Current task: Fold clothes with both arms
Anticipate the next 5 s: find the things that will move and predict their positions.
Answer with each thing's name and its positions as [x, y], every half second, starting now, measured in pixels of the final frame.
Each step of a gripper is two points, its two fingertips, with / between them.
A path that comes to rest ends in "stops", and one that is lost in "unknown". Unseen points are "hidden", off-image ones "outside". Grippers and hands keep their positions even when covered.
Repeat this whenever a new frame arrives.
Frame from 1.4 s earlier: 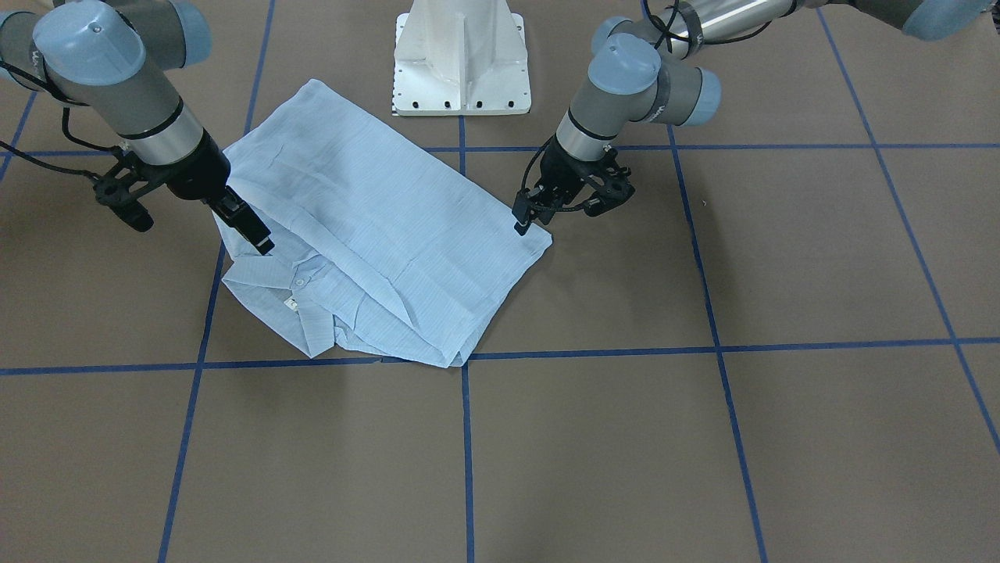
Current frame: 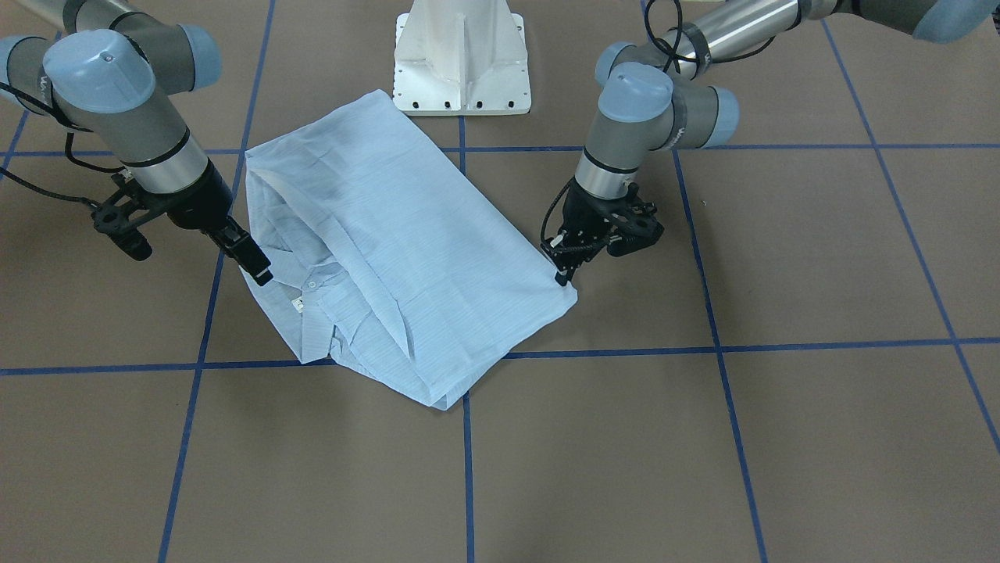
light blue shirt: [398, 253] [422, 284] [446, 314] [464, 336] stops
robot's left gripper: [561, 287]/[561, 287] [582, 424]/[582, 424] [588, 463]/[576, 467] [614, 386]/[582, 392] [638, 351]/[607, 355] [649, 345]/[618, 349] [650, 343]/[620, 347] [649, 342]/[619, 346] [646, 336]/[615, 339] [644, 326]/[614, 329] [644, 325]/[613, 328]
robot's right gripper: [266, 281]/[233, 251] [266, 282]/[232, 253] [290, 281]/[254, 254] [370, 251]/[327, 232] [412, 216]/[360, 210] [429, 215]/[376, 217] [414, 224]/[363, 229] [353, 227]/[300, 235] [347, 212]/[291, 213] [397, 189]/[349, 175] [424, 171]/[396, 147]

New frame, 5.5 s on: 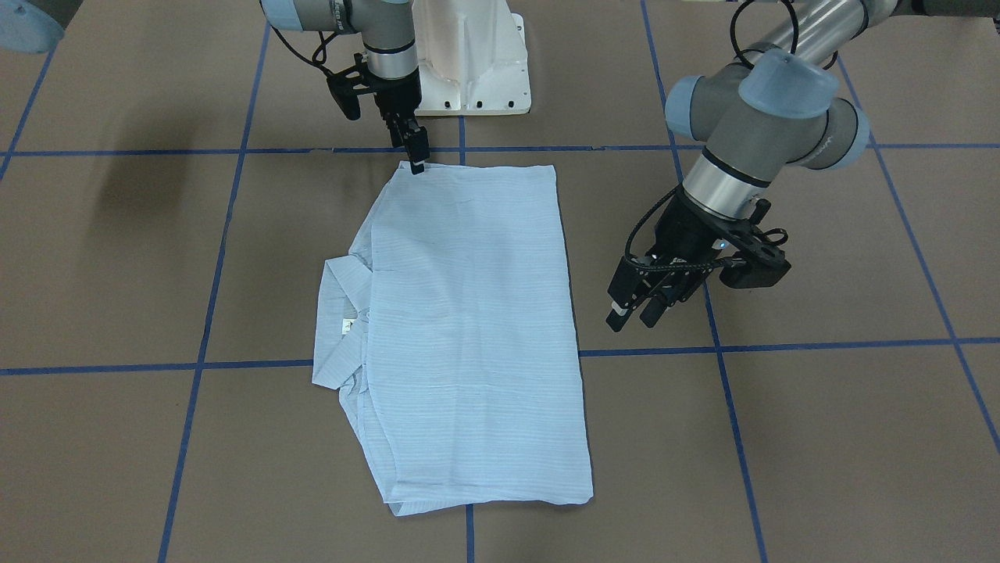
robot's left gripper: [644, 325]/[613, 328] [642, 319]/[610, 322] [645, 318]/[614, 321] [648, 317]/[617, 320] [648, 317]/[617, 320] [646, 309]/[615, 311] [635, 251]/[611, 256] [564, 193]/[546, 201] [551, 170]/[533, 178] [549, 164]/[531, 173] [545, 165]/[533, 171]
robot's right gripper: [417, 174]/[399, 149] [416, 177]/[399, 152] [423, 181]/[405, 157] [424, 185]/[406, 160] [420, 182]/[412, 172] [420, 183]/[419, 183] [418, 179]/[418, 178] stops

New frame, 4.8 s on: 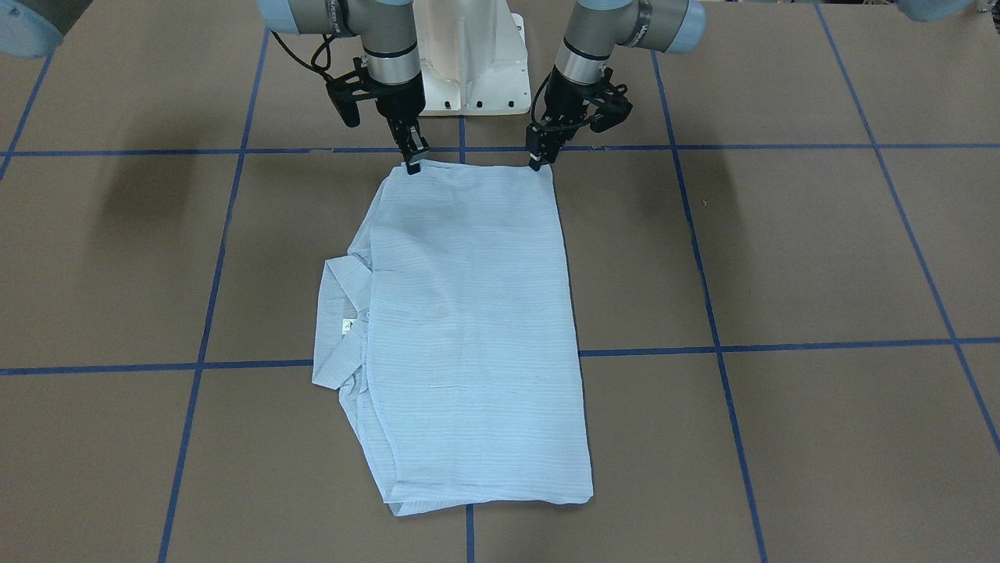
light blue shirt: [464, 336] [464, 336] [464, 335] [460, 315] [456, 296] [453, 282] [455, 324] [456, 334] [458, 342] stops
robot's left gripper: [546, 164]/[532, 171] [539, 168]/[538, 168] [534, 160]/[534, 160] [517, 122]/[517, 122] [512, 79]/[512, 79] [519, 126]/[519, 126] [542, 237]/[542, 237] [565, 346]/[565, 346] [590, 406]/[589, 406] [615, 410]/[598, 420] [665, 398]/[642, 402]
robot's right gripper: [414, 174]/[413, 174] [414, 173]/[413, 173] [412, 172]/[412, 171] [401, 145]/[401, 145] [385, 107]/[385, 107] [385, 158]/[384, 157] [398, 268]/[398, 267] [410, 361]/[409, 361] [414, 398]/[413, 397] [404, 438]/[377, 412] [323, 464]/[271, 431]

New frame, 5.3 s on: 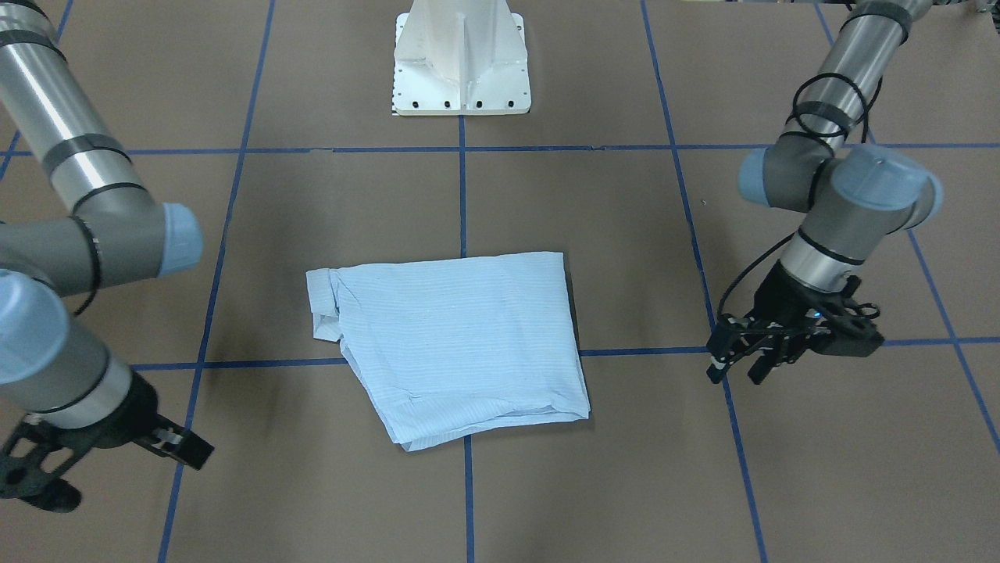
robot's left gripper: [747, 383]/[713, 381] [970, 330]/[908, 316] outside outside outside outside outside outside outside stops
robot's right gripper: [203, 462]/[145, 436] outside outside outside outside outside outside outside outside outside outside

